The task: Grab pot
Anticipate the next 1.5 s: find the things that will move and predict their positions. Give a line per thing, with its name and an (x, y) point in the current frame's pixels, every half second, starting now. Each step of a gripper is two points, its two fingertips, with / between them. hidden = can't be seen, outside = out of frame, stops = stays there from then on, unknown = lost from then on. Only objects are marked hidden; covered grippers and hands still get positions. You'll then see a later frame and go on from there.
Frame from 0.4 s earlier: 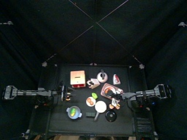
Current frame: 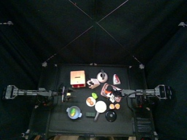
left gripper: (76, 96)/(76, 91) (74, 98)/(74, 93) (73, 101)/(74, 97) (73, 103)/(74, 98)
right gripper: (108, 85)/(105, 89) (111, 78)/(108, 81) stops

